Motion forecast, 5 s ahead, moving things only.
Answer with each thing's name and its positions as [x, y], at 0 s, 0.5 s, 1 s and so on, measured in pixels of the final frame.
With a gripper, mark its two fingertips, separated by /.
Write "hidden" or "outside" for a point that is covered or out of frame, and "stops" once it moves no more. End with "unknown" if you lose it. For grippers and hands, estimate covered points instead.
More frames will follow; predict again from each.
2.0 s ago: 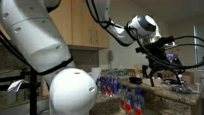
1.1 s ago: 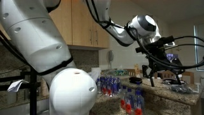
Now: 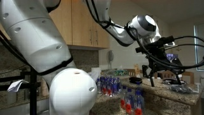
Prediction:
gripper: [180, 85]/[155, 87] [180, 85]/[155, 87] [179, 85]/[155, 87] [151, 85]/[135, 86] [140, 85]/[128, 82] [146, 87]/[133, 86] [152, 88]/[138, 88] [152, 90]/[137, 90] [141, 89]/[129, 89] [144, 90]/[131, 90] [144, 95]/[131, 93]

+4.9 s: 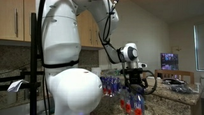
Fiji water bottle: [139, 104] [139, 104] [139, 104] [140, 103] [142, 97] [143, 93] [146, 90] [157, 88] [163, 88] [166, 89] [169, 92]
gripper: [144, 94]/[131, 93] [144, 95]/[132, 94] [142, 96]/[136, 95] [141, 95]/[136, 94] [145, 87]/[140, 86] [146, 84]/[141, 84] [146, 81]/[142, 81] [160, 78]/[155, 77] [164, 80]/[159, 79] [168, 79]/[163, 79] [170, 83]/[165, 82]

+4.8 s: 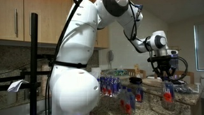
Fiji water bottle: [168, 90] [169, 94] [170, 97] [171, 99] [171, 101] stops
gripper: [169, 81]/[164, 81] [171, 85]/[165, 84] [171, 88]/[166, 87] [173, 91]/[167, 90] [173, 92]/[168, 91] [175, 92]/[166, 90] [177, 86]/[164, 84] [166, 72]/[154, 71] [153, 79]/[142, 77] [151, 82]/[140, 80] [143, 84]/[132, 82]

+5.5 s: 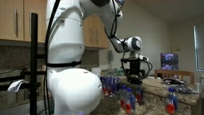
gripper: [139, 84]/[129, 82] [140, 85]/[129, 83] [138, 88]/[128, 86] [134, 89]/[125, 86] [135, 91]/[125, 88] [137, 93]/[129, 91] [135, 93]/[132, 93] [134, 93]/[133, 93] [135, 93]/[130, 90] [134, 91]/[129, 87] [131, 92]/[129, 88]

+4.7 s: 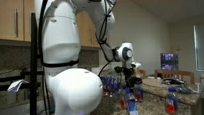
Fiji water bottle: [131, 104] [129, 105] [129, 105] [129, 105] [129, 105] [129, 105] [129, 106] [129, 106] [129, 105] [129, 101] [132, 91]
gripper: [132, 92]/[128, 87] [133, 92]/[131, 87] [132, 92]/[129, 88] [128, 92]/[126, 88] [126, 95]/[124, 91] [126, 95]/[124, 91] [129, 96]/[126, 92] [129, 97]/[127, 94] [129, 96]/[128, 94] [130, 93]/[128, 91] [133, 81]/[130, 80]

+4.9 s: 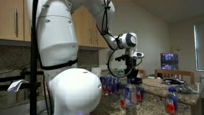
Fiji water bottle: [130, 93] [137, 86] [139, 84] [150, 81] [155, 79] [153, 78] [151, 77] [151, 78] [150, 78] [153, 76] [165, 72]
gripper: [132, 84]/[129, 83] [140, 74]/[136, 74] [142, 75]/[137, 75] [149, 71]/[144, 72] [158, 69]/[153, 70] [151, 69]/[148, 70] [150, 68]/[147, 69] [150, 70]/[148, 70] [149, 71]/[148, 71] [150, 69]/[151, 68] [161, 63]/[162, 62]

